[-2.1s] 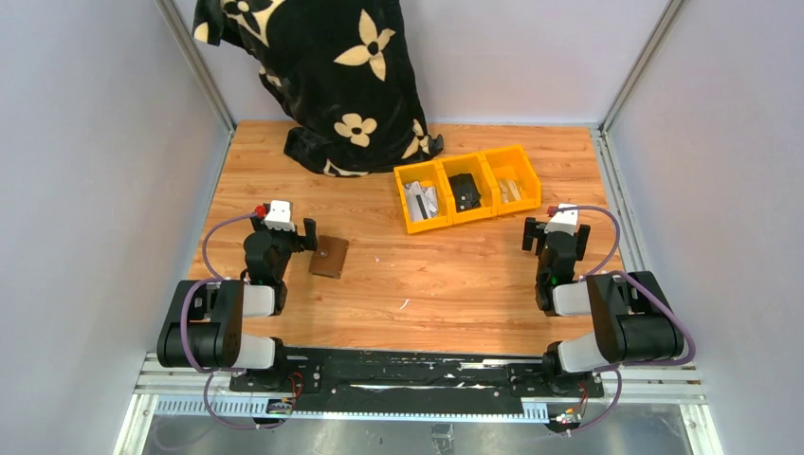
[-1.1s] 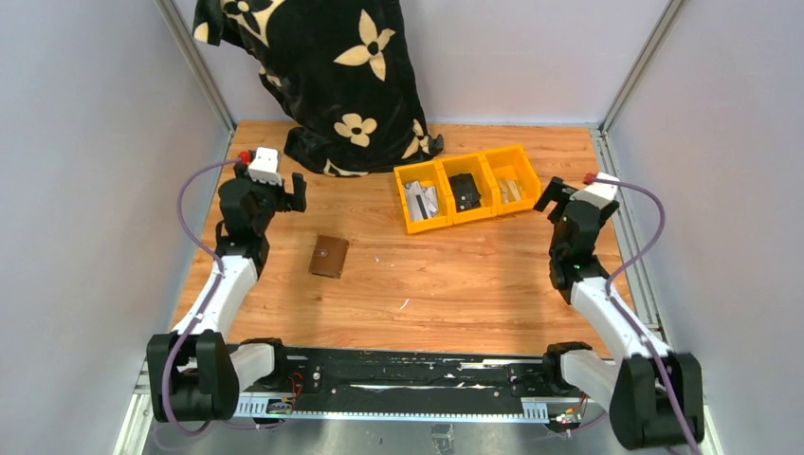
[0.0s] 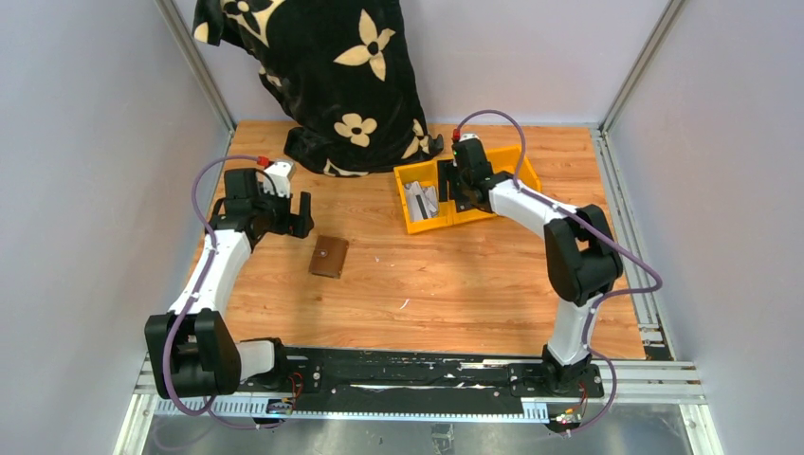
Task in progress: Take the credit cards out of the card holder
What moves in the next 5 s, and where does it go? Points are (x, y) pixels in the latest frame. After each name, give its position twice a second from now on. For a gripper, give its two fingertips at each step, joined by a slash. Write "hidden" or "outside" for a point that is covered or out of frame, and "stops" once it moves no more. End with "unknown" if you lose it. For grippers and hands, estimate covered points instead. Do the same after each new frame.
yellow three-compartment bin: (467, 189) (465, 196) (461, 207) (457, 216) stops
robot's left gripper: (280, 216)/(312, 223) (285, 218)/(316, 228) (285, 221)/(316, 234) (270, 209)/(304, 219) (246, 211)/(281, 216) (247, 220)/(282, 225) (250, 219)/(284, 224) (252, 217)/(286, 223) (255, 217)/(288, 224) (264, 219)/(295, 224) (287, 227)/(311, 231)
robot's right gripper: (442, 192)/(465, 190) (439, 208)/(449, 208) (426, 223)/(439, 223) (373, 223)/(405, 219) (310, 259)/(341, 245) (311, 260)/(340, 244) (335, 268)/(363, 251) (332, 266)/(361, 249) (332, 270)/(360, 252) (342, 272)/(362, 258) (322, 245)/(341, 230)

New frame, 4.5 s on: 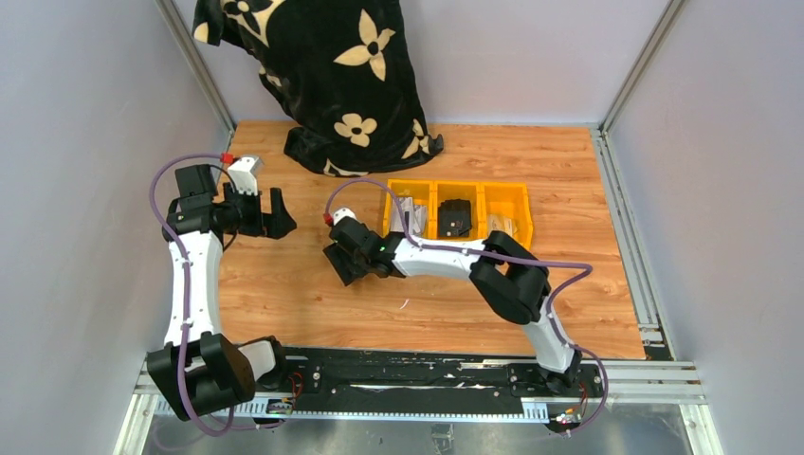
robot's left gripper: (263, 219)/(295, 224) (286, 227)/(311, 231) (299, 223)/(319, 228) (309, 221)/(312, 221) (305, 218)/(307, 218) (301, 201)/(304, 201) (309, 198)/(312, 197) (309, 201)/(312, 200) (306, 202)/(310, 201) (310, 204)/(313, 203) (325, 204)/(327, 204)
robot's right gripper: (342, 273)/(362, 258) (322, 245)/(341, 230) (319, 248)/(337, 232) (310, 258)/(330, 238) (324, 227)/(343, 216) (305, 228)/(322, 228) (310, 219)/(327, 221) (317, 217)/(327, 218) (318, 217)/(318, 217) (298, 247)/(313, 239) (338, 224)/(359, 202)

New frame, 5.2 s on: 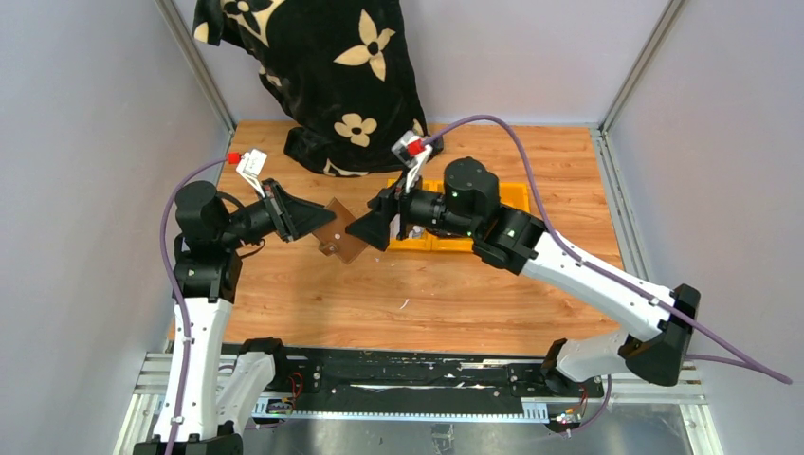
brown leather card holder: (342, 230) (338, 237) (346, 226) (350, 216) (345, 213) (339, 215) (336, 214) (334, 214) (325, 235) (312, 254) (314, 275)
robot's left gripper: (331, 212)/(333, 213) (334, 224)/(336, 228) (328, 235)/(338, 248) (314, 226)/(326, 232) (301, 218)/(321, 227) (294, 211)/(315, 216) (290, 211)/(300, 212) (296, 209)/(303, 210) (299, 215)/(299, 215) (299, 229)/(300, 230) (313, 247)/(313, 247)
robot's right gripper: (346, 229)/(365, 206) (342, 255)/(345, 250) (351, 234)/(353, 232) (354, 229)/(356, 227) (346, 218)/(350, 217) (338, 226)/(341, 226) (336, 223)/(339, 222) (333, 223)/(336, 222) (328, 234)/(338, 231) (337, 246)/(355, 237) (356, 265)/(365, 234)

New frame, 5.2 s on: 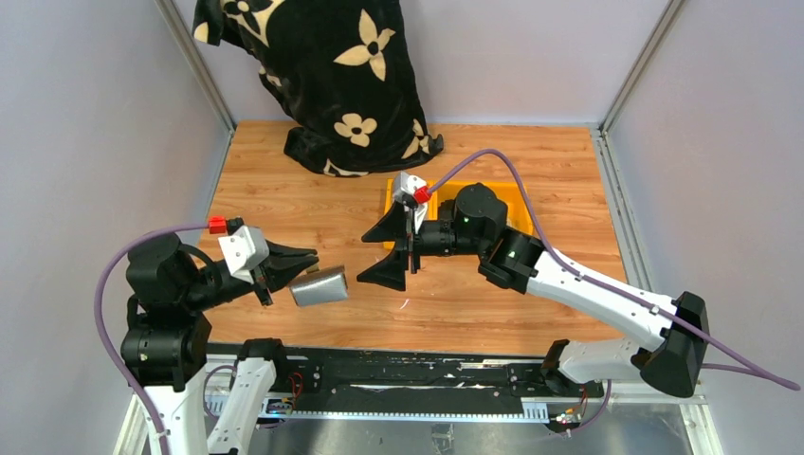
brown leather card holder: (319, 287) (326, 305) (333, 295) (340, 286) (335, 283) (334, 261) (333, 258) (338, 246) (338, 241) stops
robot's left gripper: (318, 255)/(318, 255) (322, 262)/(322, 262) (315, 245)/(331, 291) (324, 262)/(331, 286) (328, 268)/(329, 269) (326, 241)/(326, 241) (325, 236)/(325, 236) (326, 227)/(326, 227) stops
robot's right gripper: (357, 276)/(360, 240) (337, 316)/(329, 276) (330, 280)/(330, 280) (342, 276)/(342, 276) (335, 290)/(329, 265) (362, 309)/(354, 285) (364, 301)/(359, 280) (360, 285)/(358, 273) (361, 270)/(361, 264) (363, 273)/(364, 263) (366, 268)/(366, 258)

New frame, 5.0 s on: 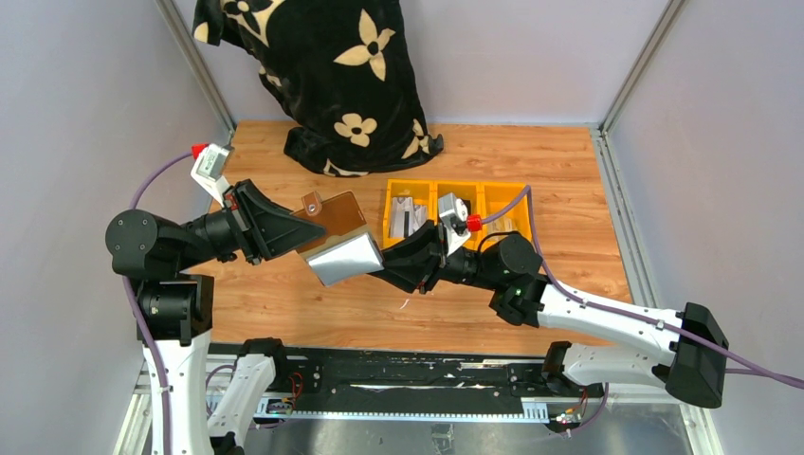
brown leather card holder: (338, 238) (337, 240) (338, 246) (336, 251) (337, 257) (352, 272) (364, 281) (355, 280) stops
gold credit card: hidden hidden hidden hidden (334, 261) (344, 269) (350, 273) (338, 276) (336, 275) (339, 271) (332, 277)
robot's left gripper: (325, 225)/(325, 225) (324, 226)/(324, 226) (324, 228)/(324, 228) (326, 236)/(326, 236) (329, 242)/(329, 242) (316, 218)/(330, 244) (324, 233)/(333, 262) (331, 263)/(333, 271) (332, 267)/(333, 268) (332, 259)/(333, 261) (336, 262)/(339, 279)
robot's right gripper: (366, 268)/(366, 258) (363, 274)/(364, 252) (357, 261)/(361, 232) (341, 252)/(348, 219) (334, 251)/(334, 243) (350, 261)/(349, 259) (349, 272)/(349, 270) (334, 276)/(334, 274) (343, 287)/(340, 272) (362, 279)/(362, 277) (351, 283)/(351, 282)

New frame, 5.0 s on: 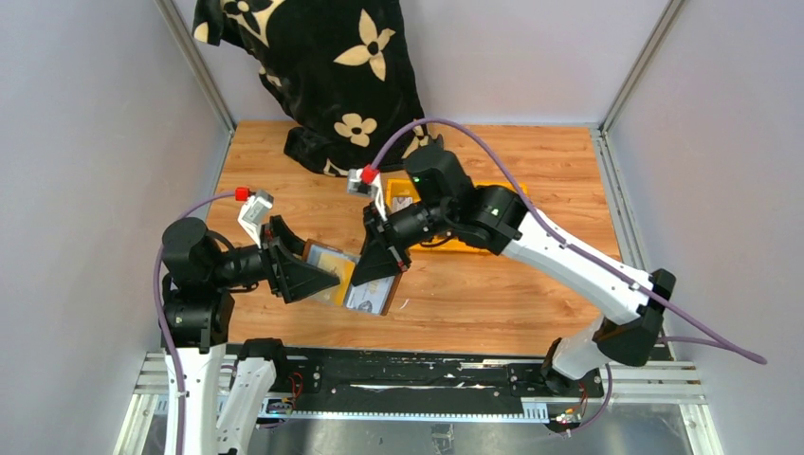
brown leather card holder: (349, 278) (348, 287) (345, 275) (339, 256) (337, 255) (338, 259) (339, 266) stops
gold credit card: (332, 277) (331, 287) (331, 277) (328, 261) (325, 260) (326, 265) (327, 269) (325, 267) (324, 266) (324, 269) (332, 270)
robot's left gripper: (335, 259)/(339, 277) (339, 289)/(338, 298) (339, 279)/(339, 280) (336, 262)/(336, 263) (334, 263)/(335, 264) (333, 265)/(334, 266) (334, 271)/(335, 272) (333, 268)/(334, 270) (333, 266)/(333, 268) (334, 270)/(335, 274) (334, 272)/(335, 275)
robot's right gripper: (352, 280)/(352, 279) (350, 287)/(350, 285) (372, 263)/(379, 241) (353, 267)/(356, 249) (340, 271)/(343, 258) (334, 264)/(334, 262) (341, 267)/(341, 267) (346, 271)/(346, 265) (335, 264)/(335, 261) (335, 264)/(335, 264) (346, 266)/(346, 266)

